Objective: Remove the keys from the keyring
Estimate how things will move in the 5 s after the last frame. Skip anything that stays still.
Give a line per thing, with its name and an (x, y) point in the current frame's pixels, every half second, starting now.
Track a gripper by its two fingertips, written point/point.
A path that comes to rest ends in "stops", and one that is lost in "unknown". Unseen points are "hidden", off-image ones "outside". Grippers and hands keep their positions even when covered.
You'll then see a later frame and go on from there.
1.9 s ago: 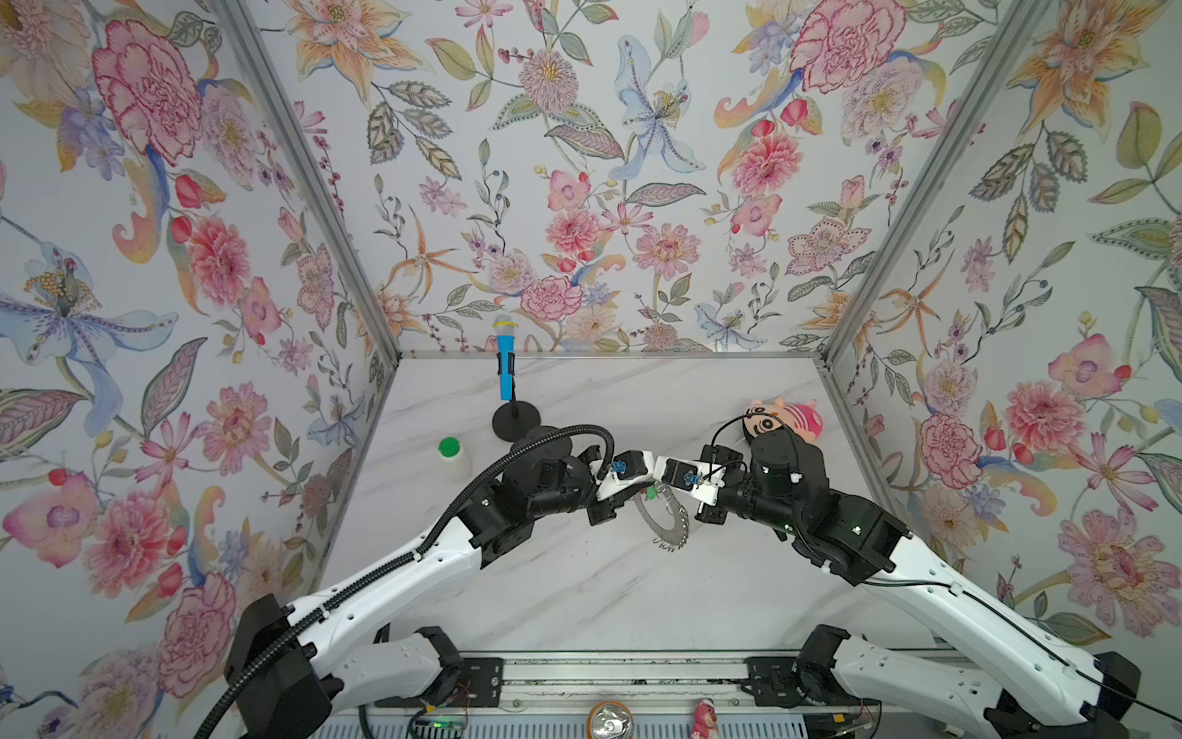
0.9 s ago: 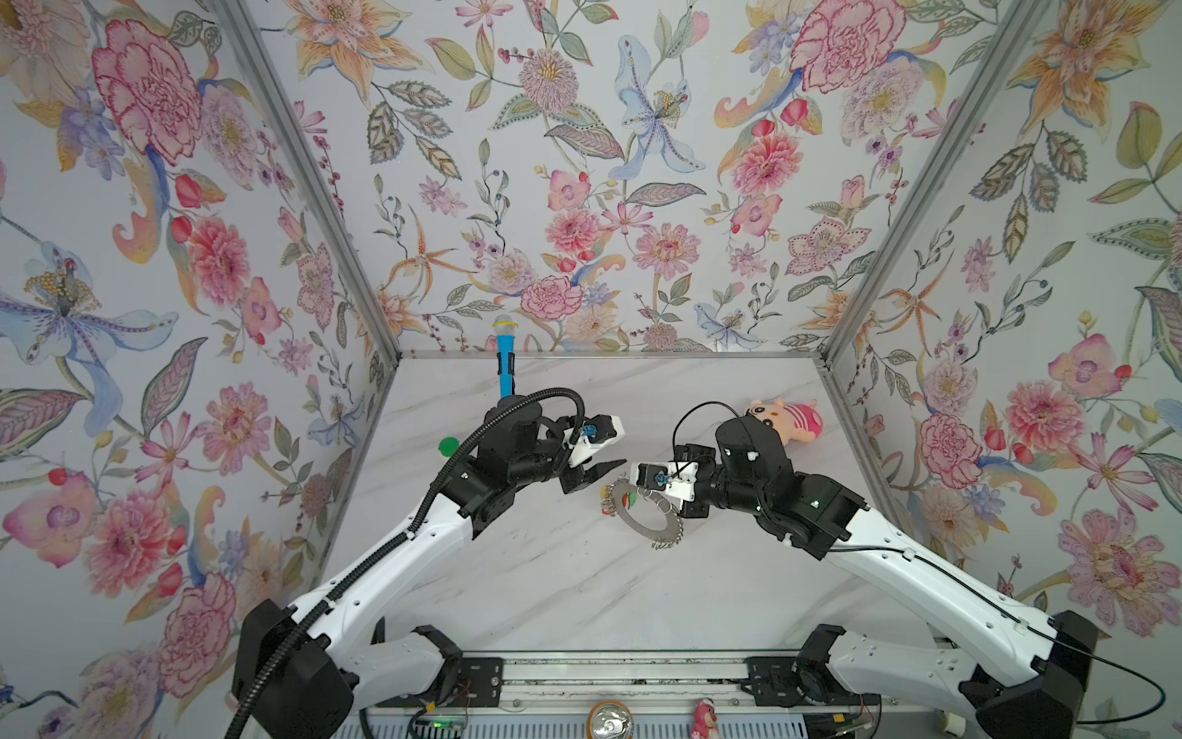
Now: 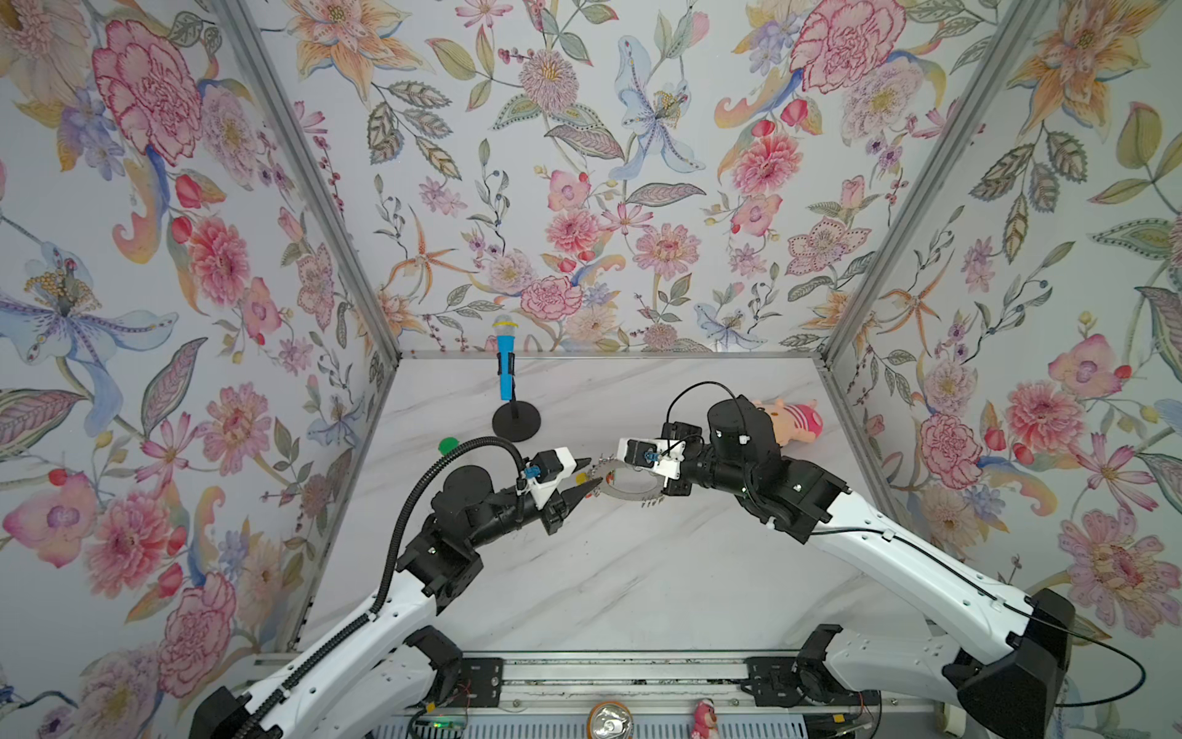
large metal keyring: (633, 480) (629, 485) (623, 495) (628, 492) (621, 497) (608, 498) (602, 495) (611, 491) (608, 475) stops
key with yellow tag: (580, 479) hidden (575, 505) (583, 509) (576, 520) (574, 529) (585, 535) (584, 530) (599, 524) (614, 520) (628, 521)
key with red tag: (608, 479) (608, 486) (585, 512) (594, 514) (584, 527) (581, 529) (593, 524) (595, 528) (602, 513) (609, 502) (613, 499)
robot's left gripper: (592, 462)/(602, 479) (601, 445)/(613, 464) (602, 435)/(608, 451) (602, 452)/(606, 469) (597, 453)/(599, 472) (605, 462)/(605, 479) (605, 466)/(605, 477) (604, 471)/(605, 471) (603, 463)/(603, 464) stops
robot's right gripper: (628, 447)/(629, 446) (626, 449)/(626, 448) (626, 464)/(626, 462) (623, 460)/(623, 459) (620, 462)/(620, 460) (609, 465)/(609, 464) (604, 464)/(604, 462) (604, 458)/(604, 456) (611, 456)/(611, 455) (620, 446)/(620, 445) (620, 450)/(620, 449)

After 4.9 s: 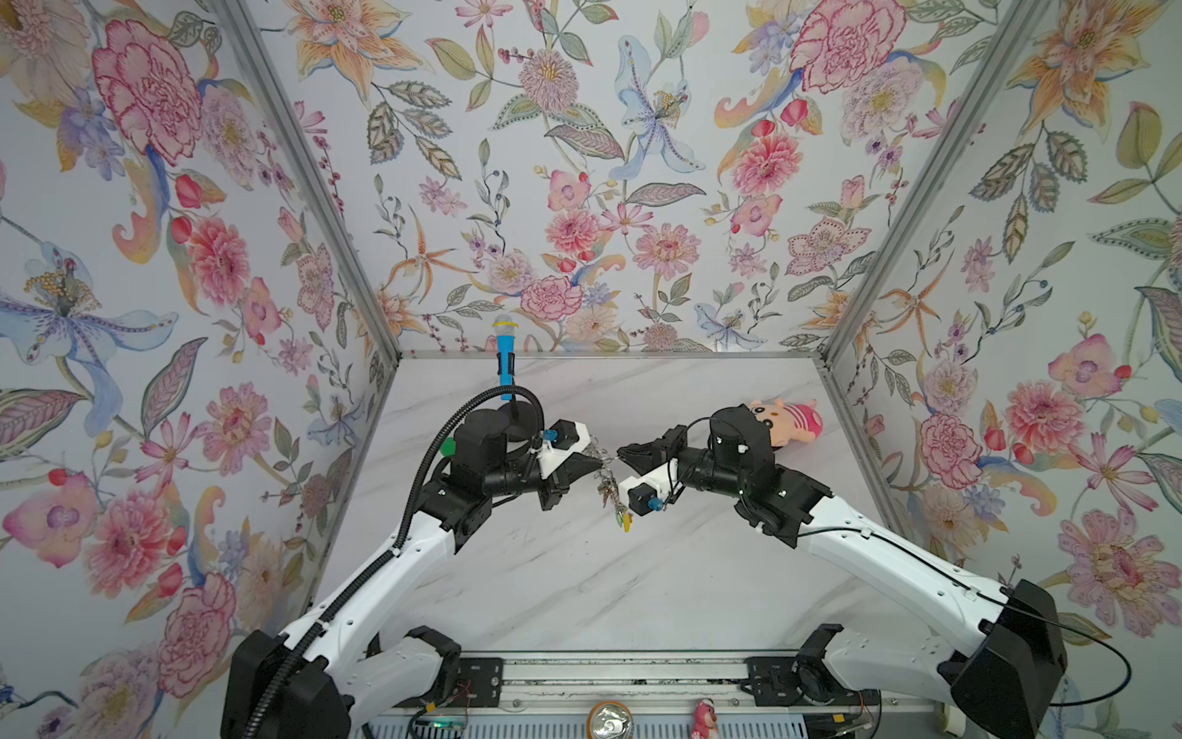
key with yellow tag: (626, 521) (634, 520) (640, 524) hidden hidden hidden (647, 496) (650, 500) (647, 502) (641, 508) (641, 515)
key with green tag: (622, 517) (626, 519) (632, 523) hidden hidden hidden (640, 498) (644, 504) (640, 505) (633, 508) (632, 514)
key with red tag: (611, 499) (618, 501) (624, 507) hidden hidden hidden hidden (634, 493) stops
robot's left gripper: (600, 462)/(600, 463) (602, 460)/(603, 462) (606, 454)/(611, 470) (611, 453)/(618, 477) (603, 441)/(615, 468) (590, 442)/(606, 471) (597, 454)/(613, 478) (613, 447)/(626, 464) (618, 448)/(621, 451) stops

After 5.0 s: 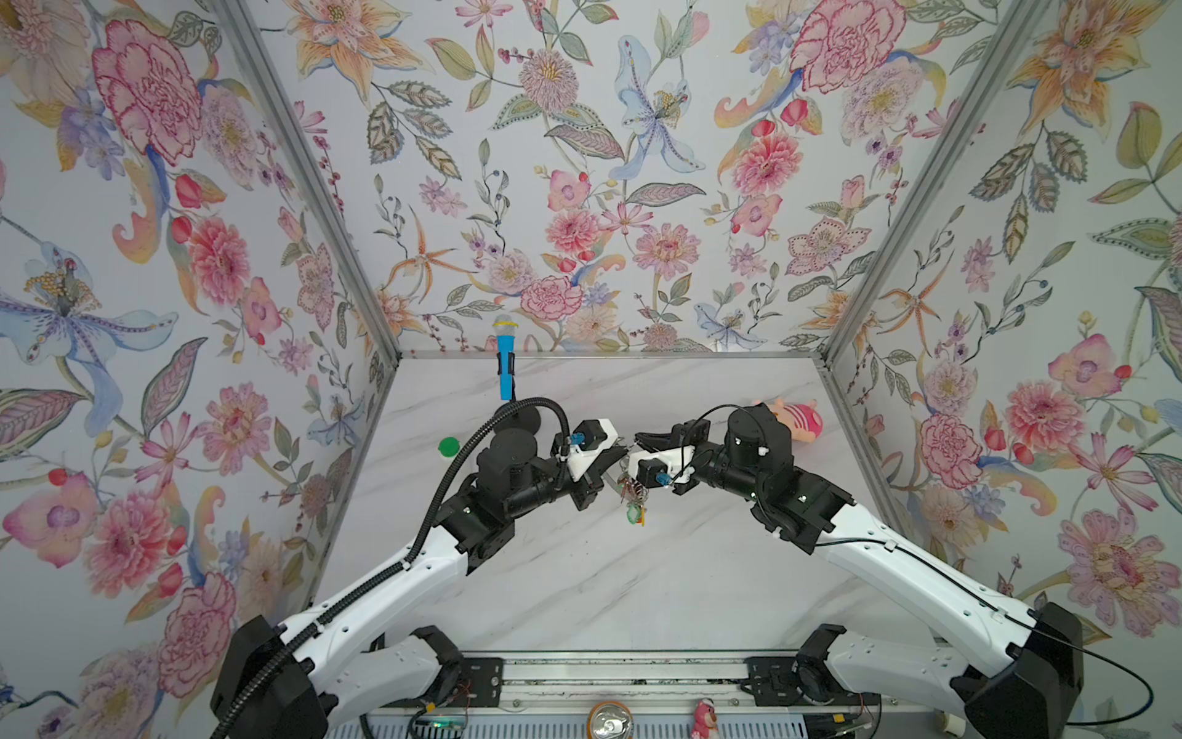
large metal keyring: (624, 471) (621, 470) (614, 468) (606, 466) (604, 466) (603, 465) (600, 461) (598, 453) (595, 442) (591, 426) (589, 415)
key with yellow tag: (641, 515) (642, 513) (636, 510) (627, 506) (626, 504) (625, 504) (623, 500) (620, 488) (619, 480) (619, 472) (620, 462)
key with green tag: (632, 514) (634, 513) (629, 510) (619, 506) (617, 504) (617, 504) (616, 500) (613, 488) (611, 479) (611, 469) (611, 460)
key with red tag: (628, 497) (625, 495) (618, 492) (610, 488) (606, 484) (605, 483) (602, 478) (600, 468) (598, 459) (595, 449) (597, 443)
robot's left gripper: (625, 450)/(625, 450) (623, 452)/(624, 452) (613, 444)/(614, 444) (599, 437)/(600, 438) (602, 441)/(603, 441) (603, 442)/(603, 443) (598, 438)/(599, 439) (592, 424)/(593, 425) (591, 420)/(591, 420) (590, 409)/(590, 409) (590, 407)/(591, 408)
robot's right gripper: (638, 437)/(638, 436) (642, 448)/(642, 447) (659, 432)/(659, 431) (660, 463)/(660, 462) (666, 486)/(667, 485) (664, 483)/(681, 481) (653, 459)/(677, 447) (624, 484)/(639, 459) (611, 466)/(623, 445) (604, 454)/(612, 438) (604, 439)/(608, 433)

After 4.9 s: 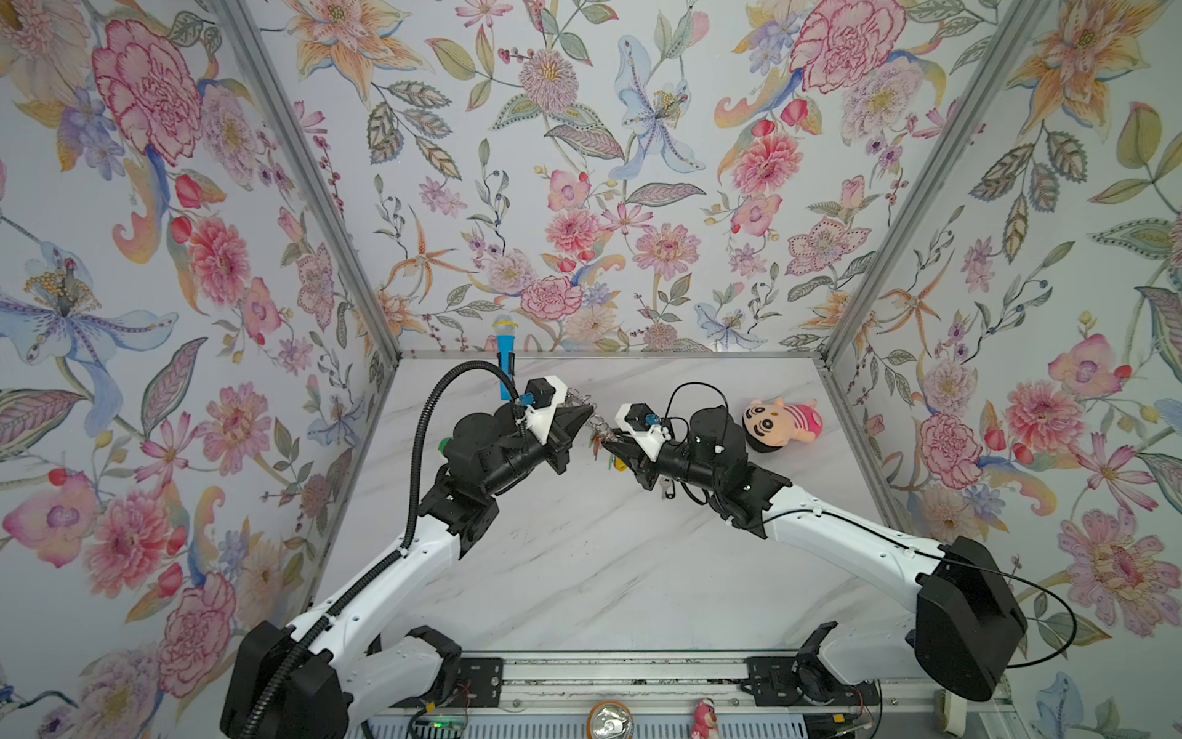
large metal keyring: (589, 416) (588, 410) (591, 401) (595, 392) (589, 395) (587, 394) (586, 393) (591, 392) (595, 400) (593, 436) (581, 448)
key with green tag: (611, 460) hidden hidden hidden hidden hidden hidden hidden hidden hidden (600, 488)
key with red tag: (597, 443) (599, 439) (603, 435) (608, 430) hidden hidden hidden hidden (598, 434) hidden (580, 469)
robot's left gripper: (591, 407)/(591, 408) (590, 406)/(591, 407) (573, 404)/(590, 422) (574, 433)/(590, 451) (581, 430)/(595, 445) (581, 425)/(591, 434) (589, 426)/(595, 432) (589, 431)/(590, 433) (582, 421)/(583, 422) stops
robot's right gripper: (603, 442)/(608, 433) (606, 432)/(609, 428) (619, 413)/(622, 408) (619, 406)/(620, 401) (610, 410)/(612, 405) (609, 409)/(610, 404) (609, 409)/(611, 404) (614, 405)/(616, 400) (618, 411)/(620, 406) (615, 444)/(624, 424) (624, 455)/(636, 430)

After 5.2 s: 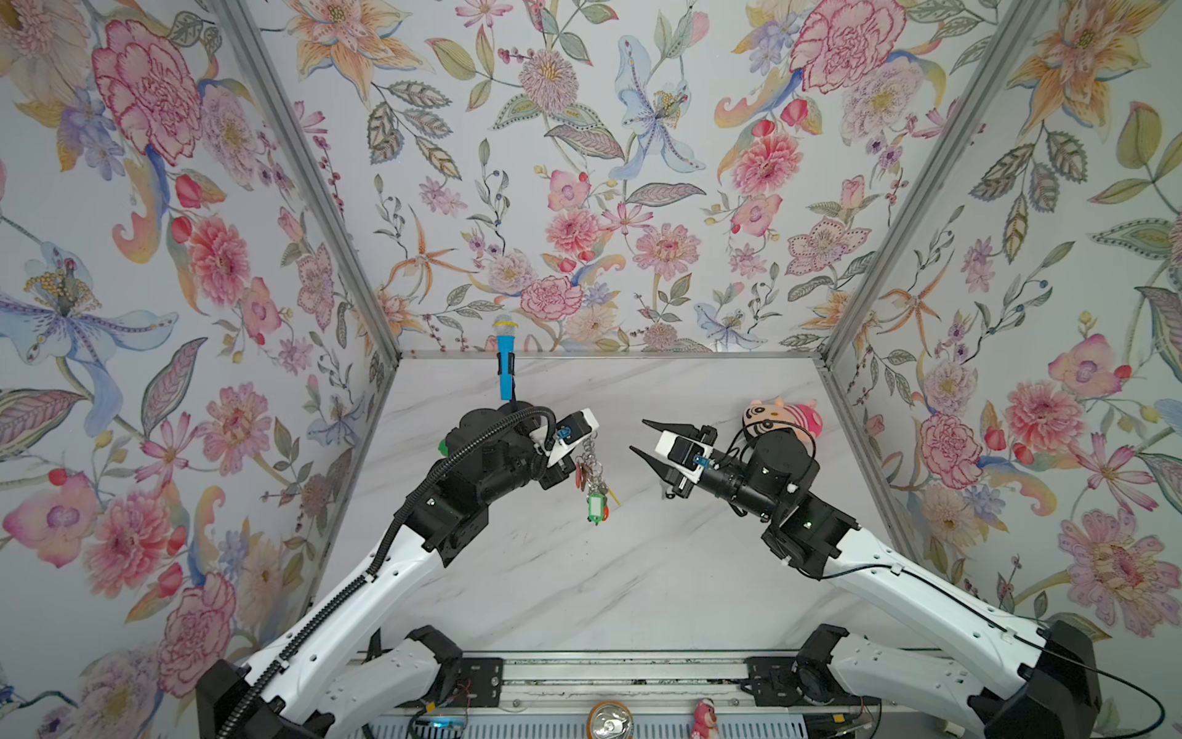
large metal keyring: (587, 458) (600, 449) (591, 454) (593, 475) (590, 470) (604, 445) (602, 460) (605, 447) (608, 437) (608, 443) (602, 451)
key with yellow tag: (602, 506) (595, 495) hidden hidden (595, 503) hidden hidden hidden (594, 480) (584, 480) (565, 491)
key with green tag: (595, 506) (587, 497) (597, 501) (604, 506) (590, 509) (584, 490) (576, 497) (584, 492) (589, 487) (576, 484) (573, 488)
robot's right gripper: (631, 446)/(642, 423) (612, 447)/(617, 434) (599, 444)/(601, 435) (597, 442)/(597, 441) (594, 443)/(594, 442) (595, 441)/(595, 441) (599, 438)/(599, 438) (597, 433)/(597, 432) (600, 428)/(600, 428) stops

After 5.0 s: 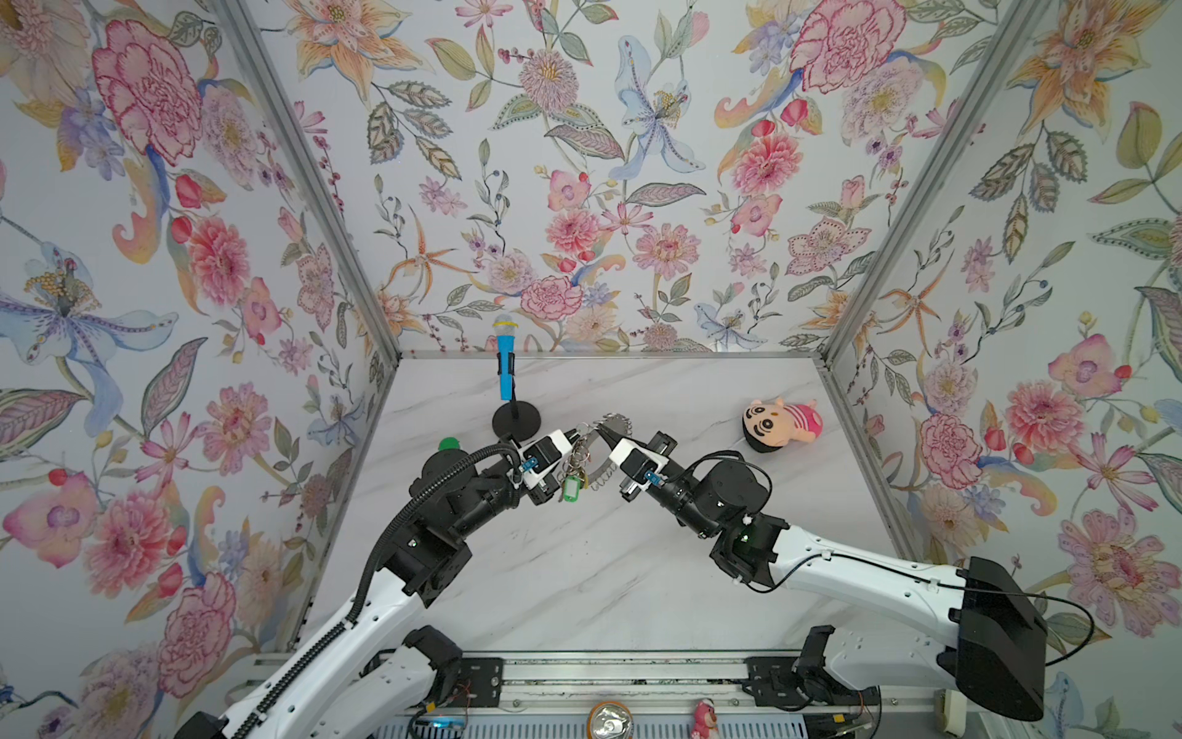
large metal keyring: (602, 451) (598, 434) (587, 434) (579, 433) (581, 443) (588, 453) (606, 472) (593, 488) stops
key with green tag: (573, 488) (578, 480) (598, 479) (602, 474) (594, 480) (578, 494) hidden hidden hidden hidden hidden
key with red tag: (563, 482) (569, 469) (577, 459) (579, 454) (574, 459) (567, 491) (579, 466) (576, 471) hidden hidden hidden
robot's right gripper: (601, 424)/(601, 424) (598, 418)/(598, 418) (596, 416)/(596, 416) (594, 415)/(594, 415) (591, 427)/(591, 427) (597, 433)/(608, 421) (605, 438)/(617, 420) (597, 445)/(604, 425) (587, 457)/(591, 436) (589, 453)/(590, 445) (591, 447)/(591, 446)

